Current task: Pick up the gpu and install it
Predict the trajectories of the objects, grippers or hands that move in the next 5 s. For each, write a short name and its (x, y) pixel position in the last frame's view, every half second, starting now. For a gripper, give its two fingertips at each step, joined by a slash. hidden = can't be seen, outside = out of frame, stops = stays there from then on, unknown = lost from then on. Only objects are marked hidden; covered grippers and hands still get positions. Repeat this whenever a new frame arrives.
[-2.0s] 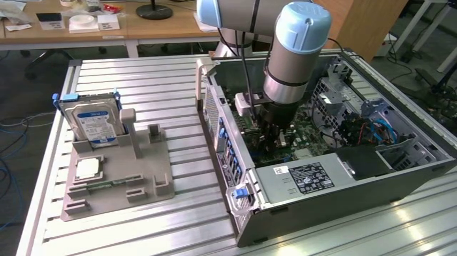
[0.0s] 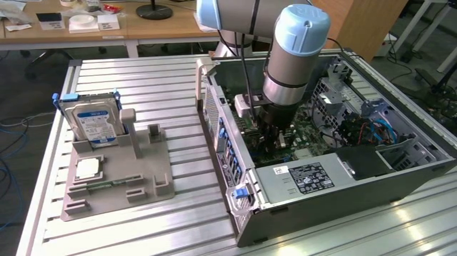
gripper: (262, 148)/(264, 154) (262, 148)/(264, 154) (262, 146)/(265, 154) (263, 143)/(266, 151) (265, 138)/(268, 146) (267, 133)/(271, 141) (269, 128)/(273, 136) (269, 128)/(273, 135) (271, 131)/(271, 132) stops

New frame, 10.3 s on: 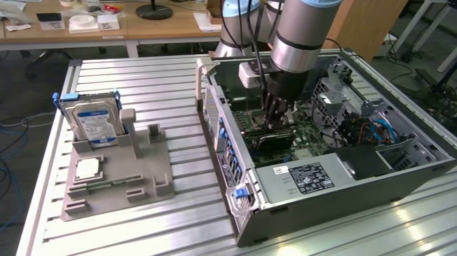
gripper: (266, 132)/(266, 132) (263, 130)/(263, 130) (260, 130)/(260, 130) (255, 131)/(255, 131) (252, 131)/(252, 132) (250, 131)/(250, 131) (250, 128)/(250, 128) (245, 129)/(245, 129) (242, 130)/(242, 130) (239, 131)/(239, 131) (238, 131)/(238, 132)

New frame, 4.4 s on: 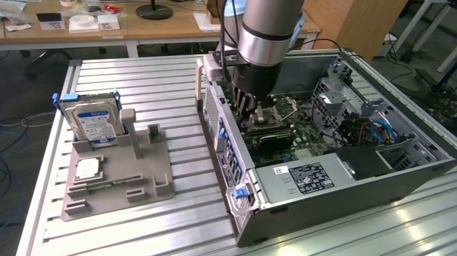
gripper: (240, 131)/(240, 131) (239, 131)/(239, 132) (238, 131)/(238, 131) (237, 131)/(237, 131) (238, 132)/(238, 132) (240, 134)/(240, 134) (242, 138)/(242, 138) (245, 140)/(245, 140) (246, 143)/(246, 143) stops

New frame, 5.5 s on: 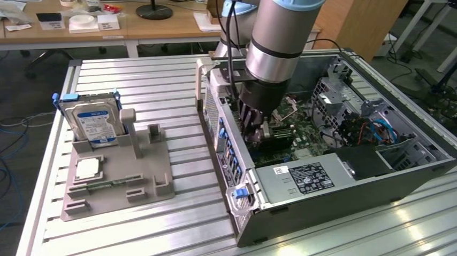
gripper: (243, 144)/(243, 144) (242, 143)/(242, 144) (241, 143)/(242, 143) (241, 143)/(241, 143) (242, 143)/(242, 143) (245, 141)/(245, 141) stops

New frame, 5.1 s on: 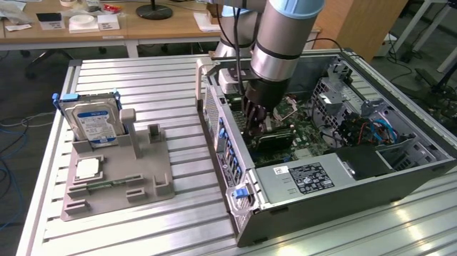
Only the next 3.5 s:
gripper: (247, 139)/(247, 139) (248, 137)/(248, 138) (248, 135)/(248, 135) (250, 134)/(251, 134) (254, 133)/(254, 133) (260, 132)/(260, 132) (267, 131)/(268, 131) (271, 130)/(271, 131)

